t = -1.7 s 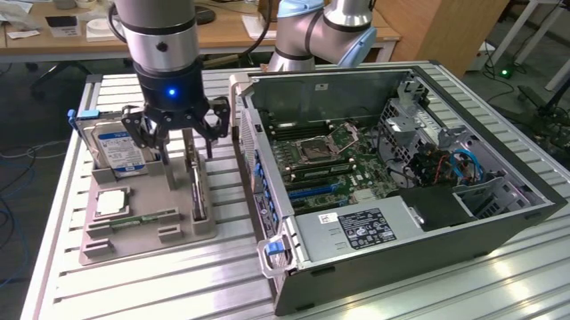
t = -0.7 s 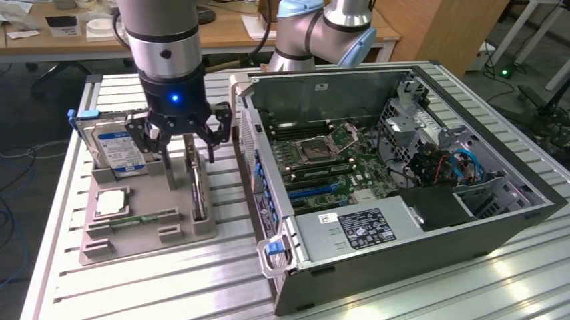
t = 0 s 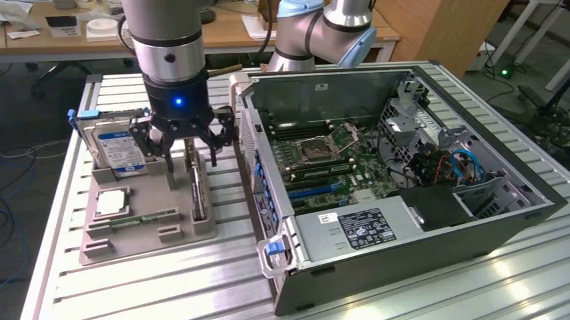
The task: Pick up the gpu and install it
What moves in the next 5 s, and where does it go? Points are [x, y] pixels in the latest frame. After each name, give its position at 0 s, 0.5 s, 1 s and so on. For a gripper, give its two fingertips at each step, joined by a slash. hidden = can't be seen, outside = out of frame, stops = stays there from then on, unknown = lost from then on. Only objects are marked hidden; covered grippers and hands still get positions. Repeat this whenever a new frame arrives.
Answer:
gripper: [212, 165]/[173, 170] [213, 168]/[174, 174] [214, 170]/[176, 176] [214, 172]/[176, 178] [214, 175]/[177, 180] [214, 176]/[177, 182] [215, 178]/[178, 184] [215, 180]/[178, 186] stops

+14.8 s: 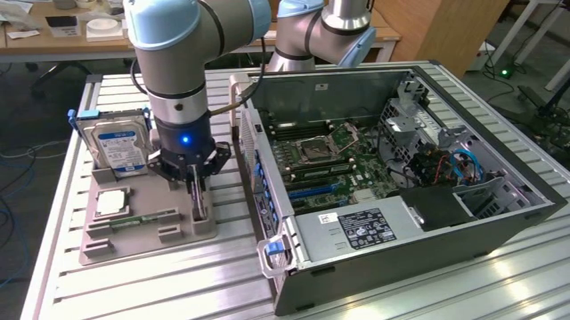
graphics card: [196, 179] [195, 175] [195, 172] [194, 169] [193, 166] [193, 164] [193, 162] [192, 159] [191, 156] [191, 153] [191, 150]
gripper: [202, 189]/[191, 191] [201, 185]/[190, 186] [200, 180]/[190, 182] [200, 176]/[189, 178] [199, 173]/[188, 174] [199, 171]/[188, 173] [199, 169]/[187, 171] [198, 166]/[187, 167] [198, 162]/[186, 164] stops

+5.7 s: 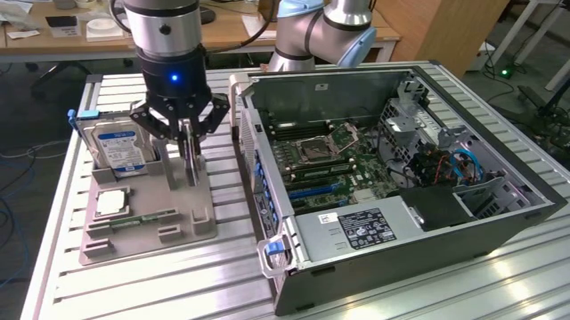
graphics card: [190, 145] [190, 144] [189, 142] [189, 141] [188, 137] [187, 133] [187, 129] [186, 125] [185, 121] [185, 117] [184, 113]
gripper: [196, 152]/[184, 154] [196, 151]/[184, 153] [196, 149]/[184, 151] [196, 149]/[184, 150] [196, 147]/[183, 149] [195, 142]/[182, 144] [194, 137]/[181, 139] [193, 132]/[180, 133] [193, 128]/[180, 130] [192, 126]/[179, 128] [192, 122]/[178, 123]

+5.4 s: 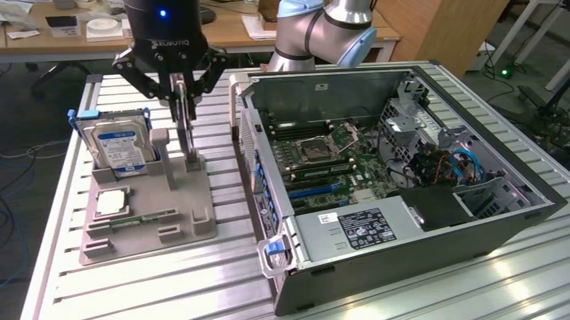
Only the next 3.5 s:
graphics card: [183, 110] [183, 104] [182, 98] [181, 92] [180, 86] [179, 82] stops
gripper: [191, 117]/[177, 118] [190, 111]/[176, 112] [189, 106]/[175, 107] [189, 101]/[174, 102] [188, 96]/[173, 97] [187, 92]/[172, 93] [187, 92]/[173, 93] [192, 91]/[178, 92]

